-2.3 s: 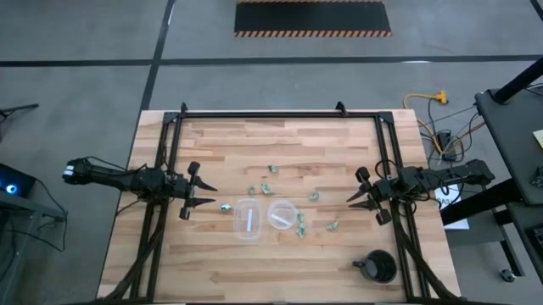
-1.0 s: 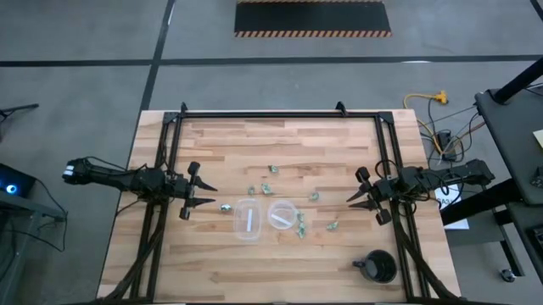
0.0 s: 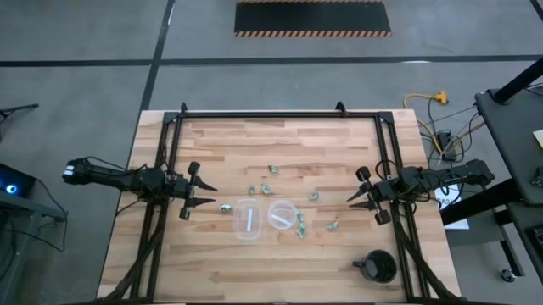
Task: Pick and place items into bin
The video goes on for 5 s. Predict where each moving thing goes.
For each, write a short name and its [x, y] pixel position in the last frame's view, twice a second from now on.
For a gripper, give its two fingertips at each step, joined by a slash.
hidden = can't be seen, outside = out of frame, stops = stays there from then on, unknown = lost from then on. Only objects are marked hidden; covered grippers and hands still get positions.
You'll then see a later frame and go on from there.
robot's right gripper: [349, 206]/[347, 202] [357, 189]/[356, 185] [408, 163]/[408, 159] [371, 165]/[370, 160] [355, 181]/[354, 177] [352, 203]/[351, 200] [338, 222]/[336, 219] [339, 227]/[337, 223] [334, 232]/[329, 221] stops

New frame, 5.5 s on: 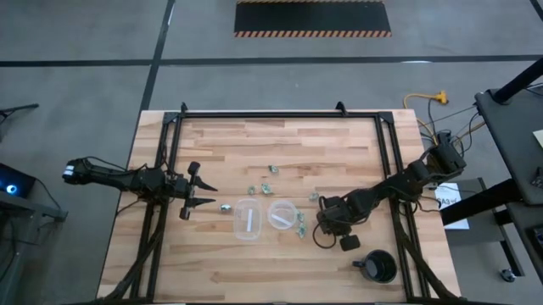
green wrapped candy: [314, 196] hidden hidden hidden hidden hidden [314, 196] hidden hidden hidden [288, 203]
robot's right gripper: [334, 232]/[334, 232] [311, 222]/[311, 222] [282, 216]/[282, 216] [278, 214]/[278, 214] [277, 214]/[277, 214] [278, 216]/[277, 209] [307, 209]/[306, 199] [317, 202]/[317, 192] [314, 204]/[313, 195] [311, 197]/[311, 197] [288, 204]/[288, 204]

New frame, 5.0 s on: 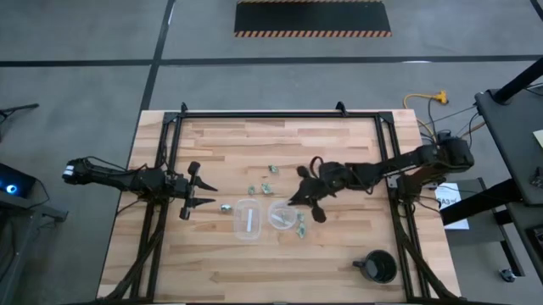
green wrapped candy: [288, 203] [279, 215] [278, 216] [282, 219] stops
robot's right gripper: [288, 204]/[288, 204] [277, 215]/[277, 215] [276, 216]/[276, 215] [278, 220]/[276, 213] [296, 221]/[292, 211] [313, 232]/[308, 223] [309, 233]/[304, 224] [305, 237]/[300, 228] [304, 234]/[302, 231] [300, 232]/[300, 232] [288, 233]/[288, 233]

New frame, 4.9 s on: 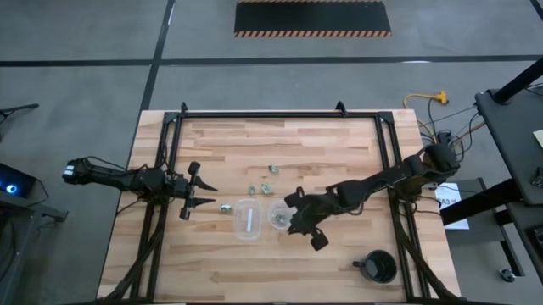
green wrapped candy: hidden [288, 225] [289, 208] [290, 207] [291, 207] [291, 208] [284, 211] [279, 213] stops
robot's right gripper: [289, 233]/[289, 233] [283, 227]/[283, 227] [286, 207]/[286, 207] [288, 206]/[288, 205] [288, 207]/[288, 206] [288, 209]/[288, 205] [284, 213]/[284, 204] [281, 215]/[281, 205] [288, 214]/[287, 206] [301, 214]/[301, 207] [300, 219]/[299, 213]

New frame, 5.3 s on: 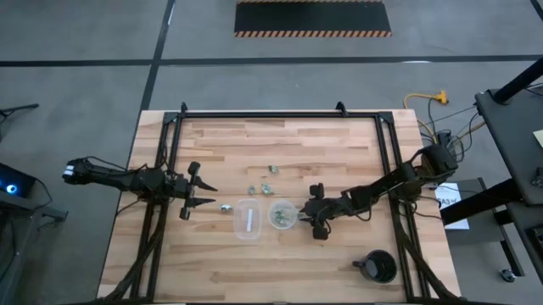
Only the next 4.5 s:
green wrapped candy: [302, 218] [301, 218] [300, 217] [300, 211] [299, 201] [297, 199] [296, 206] [290, 210] [286, 210] [285, 214]
robot's right gripper: [299, 219]/[299, 213] [297, 220]/[297, 214] [297, 218]/[297, 215] [297, 214]/[297, 213] [298, 198]/[298, 198] [295, 197]/[295, 197] [297, 205]/[297, 205] [287, 211]/[287, 211] [285, 210]/[285, 209] [285, 211]/[285, 207]

